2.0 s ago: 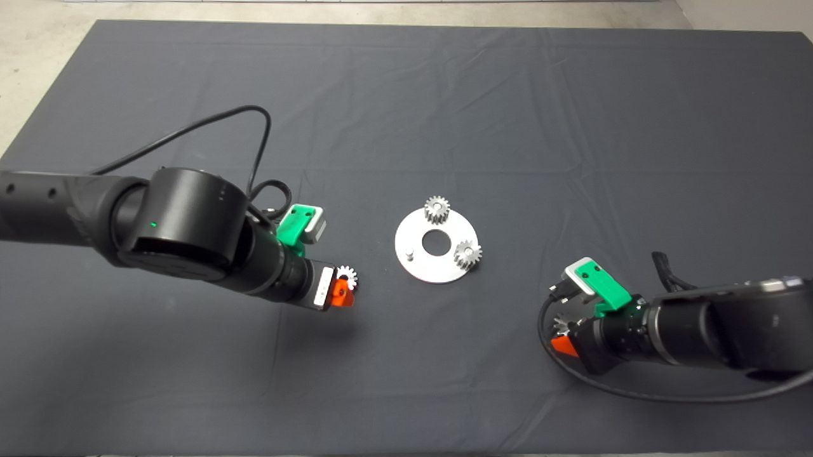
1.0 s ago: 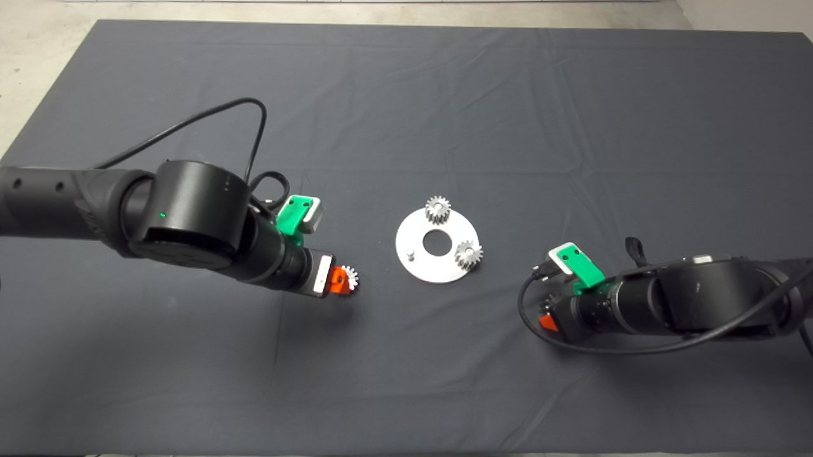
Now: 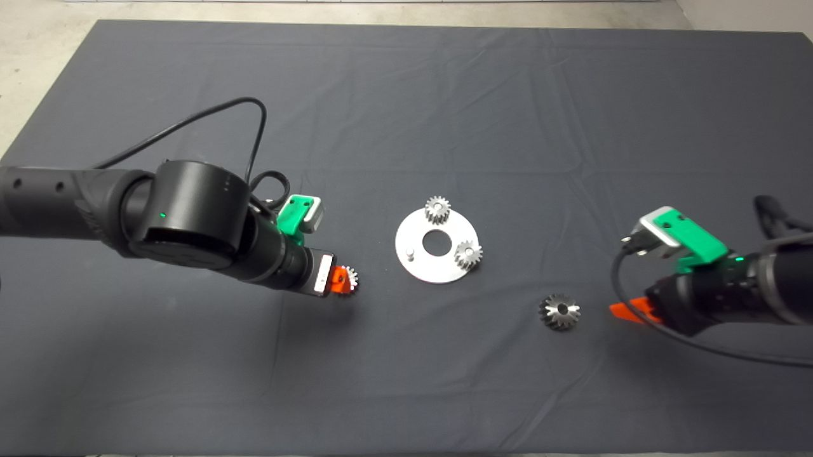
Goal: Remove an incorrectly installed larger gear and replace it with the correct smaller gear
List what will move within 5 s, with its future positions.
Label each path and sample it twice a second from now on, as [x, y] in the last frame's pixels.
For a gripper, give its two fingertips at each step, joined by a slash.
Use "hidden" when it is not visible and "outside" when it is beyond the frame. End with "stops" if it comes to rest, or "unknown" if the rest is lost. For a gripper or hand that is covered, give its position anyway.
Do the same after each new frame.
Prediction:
left gripper: [351, 288]/[316, 282] [351, 279]/[316, 274] [353, 291]/[318, 286] [374, 294]/[331, 288] [371, 289]/[328, 284] [379, 294]/[329, 287] [382, 295]/[329, 286] [376, 291]/[326, 282] [371, 287]/[323, 278] stops
right gripper: [608, 308]/[622, 302] [705, 321]/[713, 316] [725, 324]/[733, 320] stops

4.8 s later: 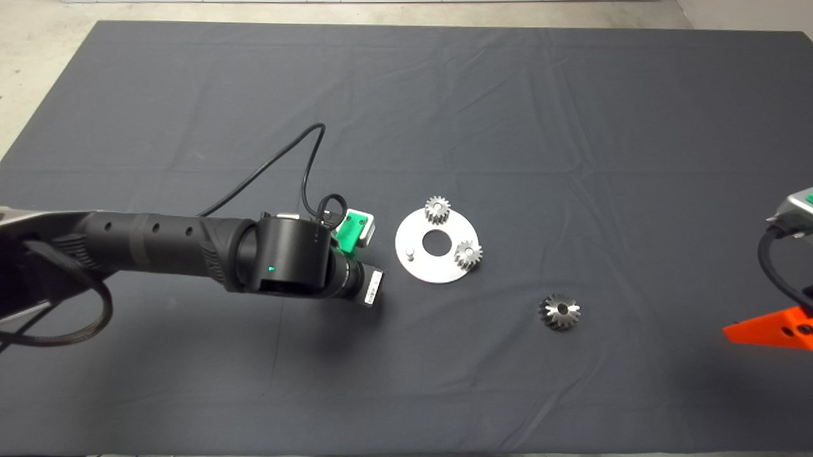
small silver gear: hidden hidden hidden hidden hidden hidden hidden hidden [393, 258] [395, 247] [400, 236]
left gripper: [367, 288]/[320, 277] [367, 291]/[321, 276] [366, 291]/[323, 273] [365, 292]/[325, 271] [361, 289]/[329, 272] [358, 287]/[333, 273] [362, 286]/[337, 272] [379, 280]/[354, 266] [404, 264]/[379, 252] [408, 251]/[382, 239] [412, 240]/[387, 229]

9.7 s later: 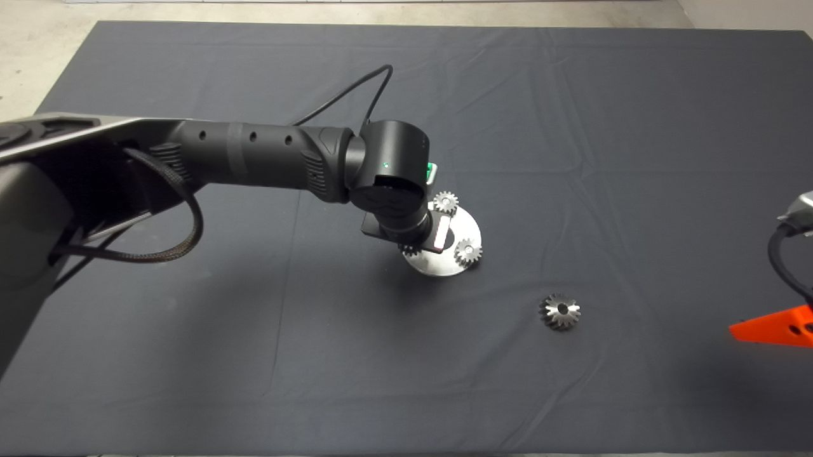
left gripper: [424, 246]/[396, 240] [423, 244]/[395, 238] [422, 243]/[394, 236] [423, 244]/[395, 237] [423, 244]/[396, 238] [424, 245]/[396, 239] [424, 247]/[396, 240] [425, 249]/[397, 242] [427, 250]/[396, 244] [427, 254]/[384, 243] [422, 256]/[375, 244]

